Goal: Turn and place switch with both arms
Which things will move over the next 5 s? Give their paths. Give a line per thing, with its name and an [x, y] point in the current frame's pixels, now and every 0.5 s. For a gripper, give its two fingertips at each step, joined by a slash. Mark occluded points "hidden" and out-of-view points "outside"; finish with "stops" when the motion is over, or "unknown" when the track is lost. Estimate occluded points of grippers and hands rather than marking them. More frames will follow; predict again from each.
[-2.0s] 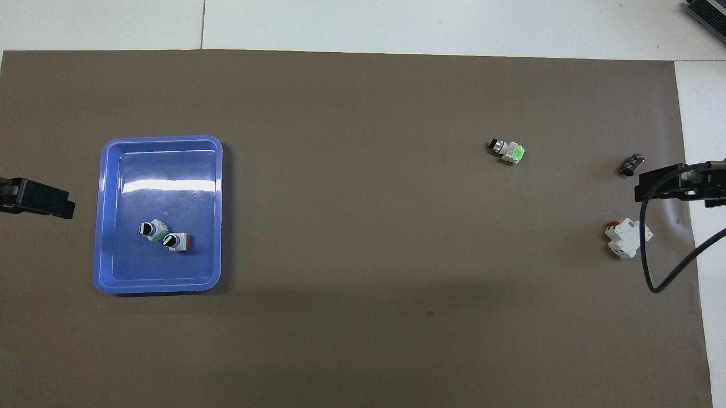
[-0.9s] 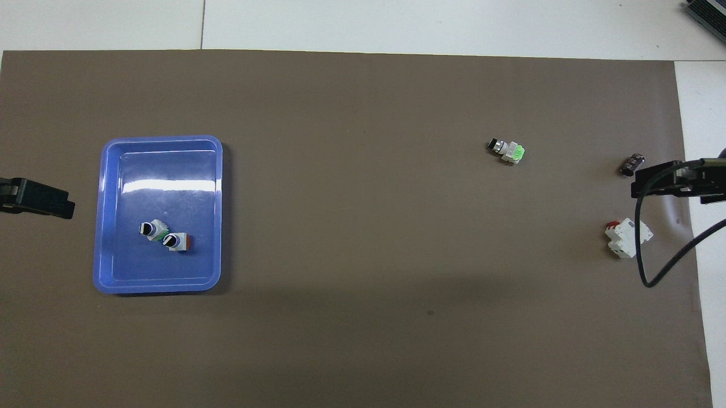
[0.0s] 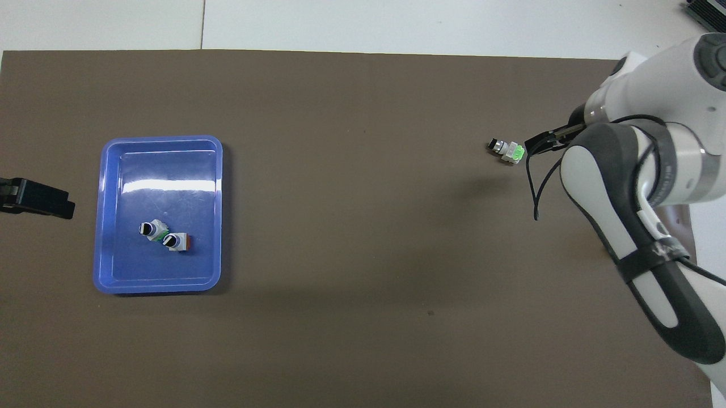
white and green switch with black knob: [507, 151] [507, 151] [507, 151] [500, 150] [442, 160] [361, 179] [291, 201] [254, 219] [244, 225] stops
robot's left gripper: [65, 210]/outside [65, 210]/outside [65, 210]/outside [65, 210]/outside [65, 210]/outside [65, 210]/outside [65, 210]/outside [78, 216]/[14, 209] [126, 218]/[110, 207] [187, 222]/[180, 212] [210, 226]/[206, 215]
robot's right gripper: [572, 138]/[529, 150] [527, 131]/[499, 157] [522, 143]/[501, 171] [513, 154]/[505, 168] [454, 156]/[451, 174] [371, 170]/[372, 192] [302, 191]/[302, 218] [263, 212]/[263, 241] stops

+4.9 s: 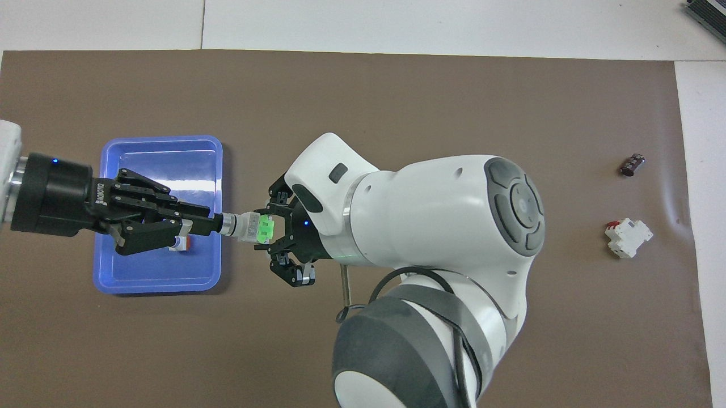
robot's left gripper: [210, 226]/[206, 215] [213, 230]/[210, 219] [217, 235]/[214, 226] [219, 228]/[217, 218] [221, 223]/[218, 216] [221, 221]/[219, 219] [220, 220]/[217, 222] [220, 219]/[218, 223] [221, 218]/[219, 223] [227, 214]/[225, 221] [227, 215]/[224, 221]

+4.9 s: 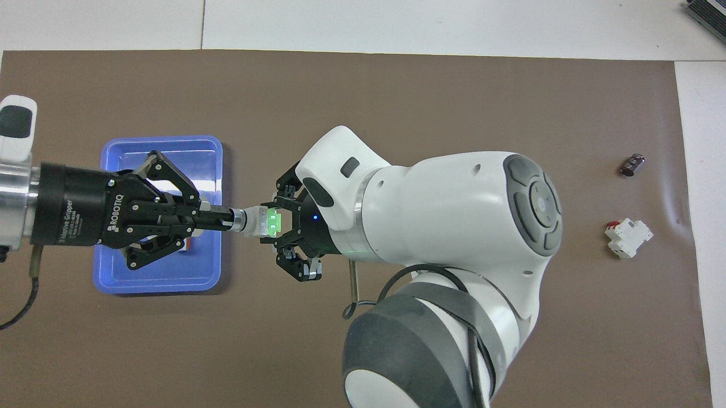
white and green switch with black knob: [251, 221] [249, 220] [248, 216] [244, 214] [230, 208] [215, 206] [197, 222] [189, 231] [190, 228] stops
robot's left gripper: [227, 214]/[224, 221] [225, 213]/[223, 220] [224, 209]/[222, 216] [223, 207]/[221, 214] [214, 203]/[213, 211] [190, 199]/[189, 206] [179, 218]/[176, 223] [166, 221]/[162, 224] [180, 221]/[176, 223] [184, 215]/[166, 218] [175, 187]/[132, 183]
robot's right gripper: [266, 208]/[266, 238] [265, 207]/[264, 237] [265, 204]/[264, 233] [264, 203]/[262, 232] [261, 199]/[257, 238] [289, 164]/[279, 230] [391, 99]/[368, 157] [508, 82]/[460, 113] [661, 116]/[602, 126] [714, 185]/[653, 177] [708, 199]/[647, 188]

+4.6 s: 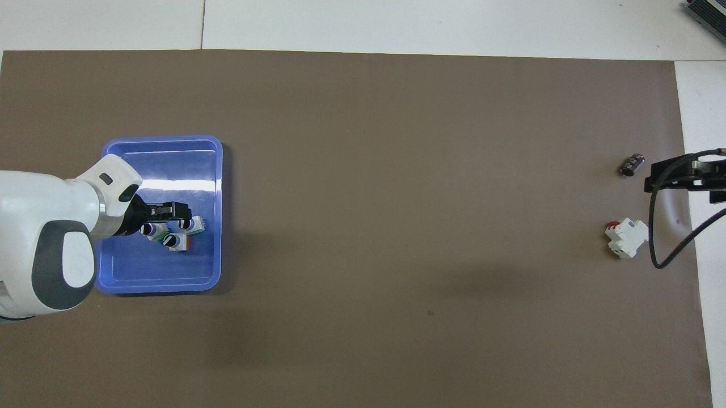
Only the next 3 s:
robot's left gripper: [186, 212]/[159, 215] [163, 184]/[117, 177] [94, 166]/[30, 149] [92, 167]/[29, 150] [79, 186]/[14, 170] [61, 199]/outside [67, 210]/outside

